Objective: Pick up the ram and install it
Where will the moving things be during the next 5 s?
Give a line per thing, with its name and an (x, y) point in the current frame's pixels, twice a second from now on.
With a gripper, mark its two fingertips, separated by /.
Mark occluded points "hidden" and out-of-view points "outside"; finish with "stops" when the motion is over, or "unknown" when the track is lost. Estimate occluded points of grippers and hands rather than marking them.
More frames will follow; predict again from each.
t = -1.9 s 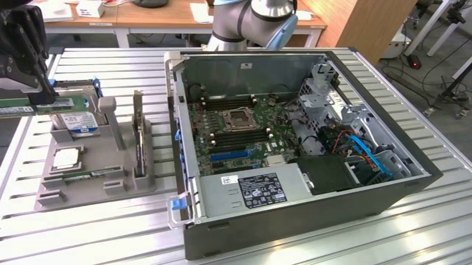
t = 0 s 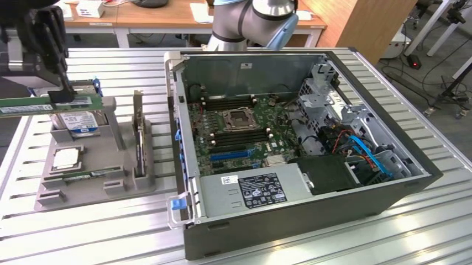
green RAM stick: (41, 105) (52, 105) (62, 104) (73, 103) (85, 103) (96, 102) (107, 101) (117, 101) (128, 100) (138, 99) (147, 99)
gripper: (63, 98)/(63, 98) (75, 97)/(74, 98) (85, 97)/(85, 97) (96, 96)/(96, 96) (106, 96)/(106, 96) (116, 95)/(116, 95) (127, 94)/(127, 95) (137, 94)/(137, 94) (147, 93)/(147, 94) (156, 93)/(156, 93) (167, 92)/(167, 93)

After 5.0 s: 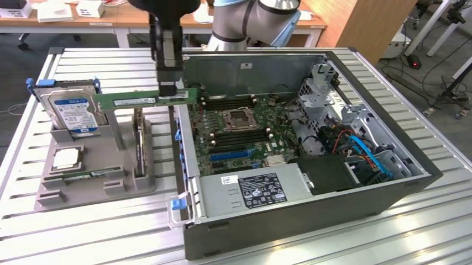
green RAM stick: (147, 99) (158, 98) (170, 98) (181, 97) (192, 96) (204, 96) (214, 95) (223, 94) (230, 94) (238, 94) (246, 93)
gripper: (167, 92)/(167, 93) (178, 92)/(178, 92) (189, 91)/(189, 91) (199, 90)/(200, 91) (210, 90)/(210, 90) (220, 89)/(220, 90) (230, 89)/(230, 89) (239, 88)/(239, 89) (248, 88)/(248, 88) (256, 87)/(256, 88) (263, 87)/(263, 87)

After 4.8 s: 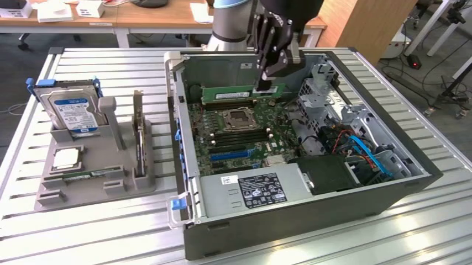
green RAM stick: (243, 93) (251, 93) (259, 92) (264, 92) (264, 91) (262, 87) (259, 81) (256, 76) (254, 73) (253, 72) (251, 70)
gripper: (260, 87)/(260, 87) (268, 87)/(268, 87) (275, 86)/(276, 86) (281, 86)/(281, 86) (281, 86)/(281, 86) (278, 82)/(279, 82) (275, 77)/(276, 77) (272, 72)/(272, 72) (269, 67)/(269, 67) (267, 63)/(267, 63) (266, 61)/(266, 61)

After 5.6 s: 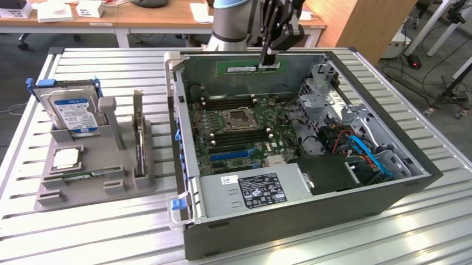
green RAM stick: (250, 68) (250, 70) (250, 72) (251, 74) (251, 74) (254, 73) (256, 73) (256, 76) (255, 79) (255, 81) (254, 83)
gripper: (266, 62)/(266, 62) (265, 64)/(265, 64) (265, 66)/(265, 66) (265, 68)/(265, 68) (265, 68)/(265, 68) (268, 68)/(268, 68) (271, 68)/(271, 68) (270, 70)/(270, 70) (269, 73)/(269, 73) (269, 75)/(269, 76) (268, 77)/(268, 77)

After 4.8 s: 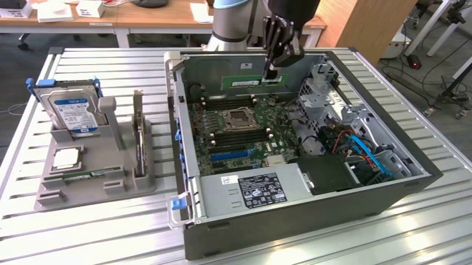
green RAM stick: (254, 82) (254, 84) (254, 85) (253, 87) (253, 88) (253, 89) (252, 89) (252, 90) stops
gripper: (268, 76)/(268, 77) (268, 78)/(268, 79) (267, 80)/(267, 80) (267, 81)/(267, 81) (266, 83)/(267, 83) (266, 83)/(266, 83) (266, 83)/(266, 83) (266, 85)/(266, 85) (265, 86)/(265, 86) stops

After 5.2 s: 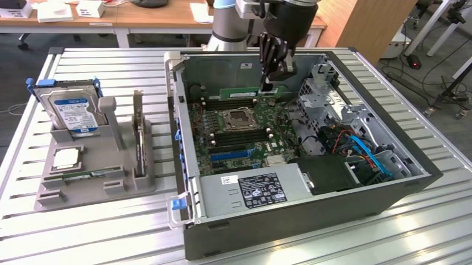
gripper: (264, 89)/(265, 89) (264, 91)/(264, 91) (263, 92)/(264, 92) (263, 93)/(263, 93) (263, 94)/(263, 94) (263, 95)/(263, 95) (263, 95)/(263, 96) stops

